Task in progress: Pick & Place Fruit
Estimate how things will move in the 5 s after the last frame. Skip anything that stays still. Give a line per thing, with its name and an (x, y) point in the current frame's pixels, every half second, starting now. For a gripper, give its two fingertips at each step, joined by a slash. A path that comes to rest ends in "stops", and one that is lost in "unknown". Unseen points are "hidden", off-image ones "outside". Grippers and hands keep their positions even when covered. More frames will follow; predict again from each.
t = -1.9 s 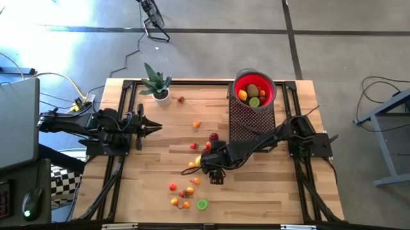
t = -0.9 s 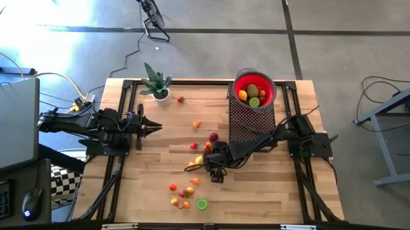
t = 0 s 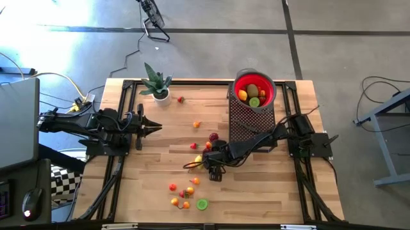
yellow lemon: hidden hidden hidden (207, 157) (220, 125) (240, 94) hidden hidden hidden (250, 101) hidden
robot's right gripper: (209, 168)/(210, 158) (209, 167)/(210, 159) (209, 170)/(209, 162) (207, 161)/(208, 152) (218, 130)/(222, 121) (236, 98)/(242, 91) (245, 88)/(252, 83) (249, 88)/(256, 84) (247, 91)/(256, 85) (247, 88)/(255, 83) (236, 97)/(239, 93)

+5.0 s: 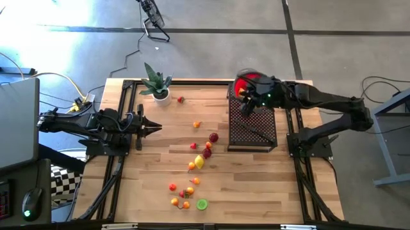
robot's left gripper: (163, 127)/(163, 128) (163, 127)/(163, 128) (163, 127)/(163, 128) (163, 127)/(163, 128) (163, 129)/(163, 131) (168, 135)/(168, 136) (176, 147)/(175, 149) (178, 150)/(178, 152) (194, 160)/(194, 162) (196, 188)/(195, 190) (198, 205)/(198, 207)
robot's right gripper: (236, 97)/(239, 93) (230, 114)/(231, 111) (221, 132)/(222, 130) (213, 146)/(213, 144) (209, 159)/(209, 157) (212, 166)/(212, 165) (214, 168)/(214, 168) (226, 161)/(226, 161) (237, 159)/(237, 159) (243, 165)/(243, 164) (245, 167)/(245, 167)

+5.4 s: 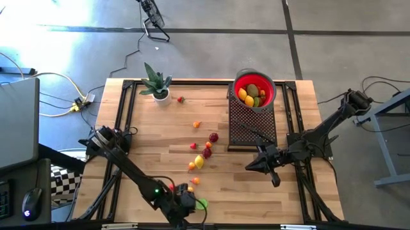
green lime half: (202, 204) (203, 204) (204, 203) (211, 192) (216, 183) (217, 181) stops
robot's left gripper: (195, 210)/(195, 212) (198, 214)/(198, 216) (203, 212)/(203, 214) (211, 200)/(211, 201) (215, 190)/(216, 192) (216, 192)/(216, 194) (213, 183)/(213, 185) (197, 169)/(197, 171) (183, 160)/(184, 161) (179, 153)/(178, 155) (178, 146)/(178, 147)
robot's right gripper: (246, 169)/(246, 169) (246, 169)/(246, 169) (246, 169)/(246, 169) (246, 169)/(246, 169) (246, 169)/(246, 169) (246, 169)/(246, 169) (246, 169)/(246, 169) (246, 169)/(245, 169) (244, 165)/(244, 165) (243, 154)/(243, 154) (243, 150)/(243, 150)

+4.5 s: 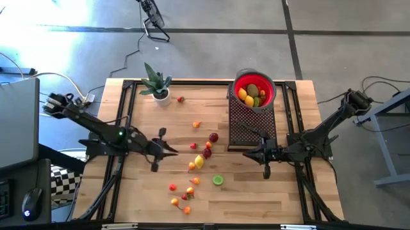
robot's left gripper: (179, 153)/(178, 155) (178, 146)/(178, 147) (176, 143)/(175, 145) stops
robot's right gripper: (243, 154)/(243, 154) (243, 150)/(243, 150) (237, 149)/(237, 149) (220, 156)/(220, 156) (217, 166)/(217, 166) (217, 170)/(217, 167) (215, 177)/(217, 164) (214, 182)/(216, 168) (215, 185)/(217, 172) stops

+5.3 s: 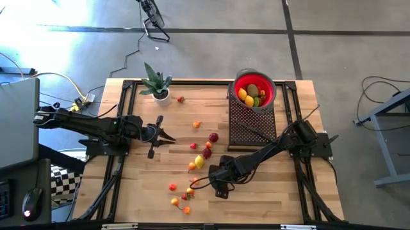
green lime half: hidden hidden hidden hidden hidden hidden (240, 101) (247, 86) (246, 87) (247, 90) (248, 92)
robot's left gripper: (176, 141)/(175, 143) (176, 141)/(175, 143) (176, 141)/(175, 143) (176, 141)/(175, 143) (176, 141)/(175, 143) (176, 141)/(175, 143) (177, 139)/(176, 140) (177, 133)/(177, 135) stops
robot's right gripper: (216, 186)/(218, 175) (216, 186)/(218, 177) (216, 186)/(218, 177) (216, 186)/(218, 177) (214, 183)/(216, 174) (217, 145)/(222, 137) (236, 100)/(242, 93) (242, 88)/(249, 83) (243, 89)/(250, 84) (242, 91)/(249, 85) (243, 89)/(252, 81)

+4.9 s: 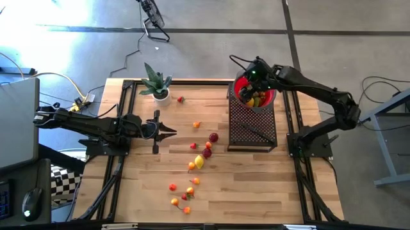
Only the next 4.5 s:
robot's left gripper: (177, 132)/(177, 134) (177, 132)/(177, 134) (177, 132)/(177, 134) (177, 132)/(177, 134) (177, 134)/(177, 135) (177, 134)/(177, 136) (174, 144)/(174, 146) (171, 155)/(171, 156) (175, 151)/(175, 152) (181, 149)/(181, 150)
robot's right gripper: (242, 91)/(251, 83) (247, 85)/(255, 77) (231, 105)/(234, 95) (222, 120)/(222, 114) (222, 116)/(222, 112) (210, 135)/(210, 131) (207, 152)/(207, 148) (210, 156)/(210, 152) (220, 153)/(220, 148) (233, 147)/(232, 142)

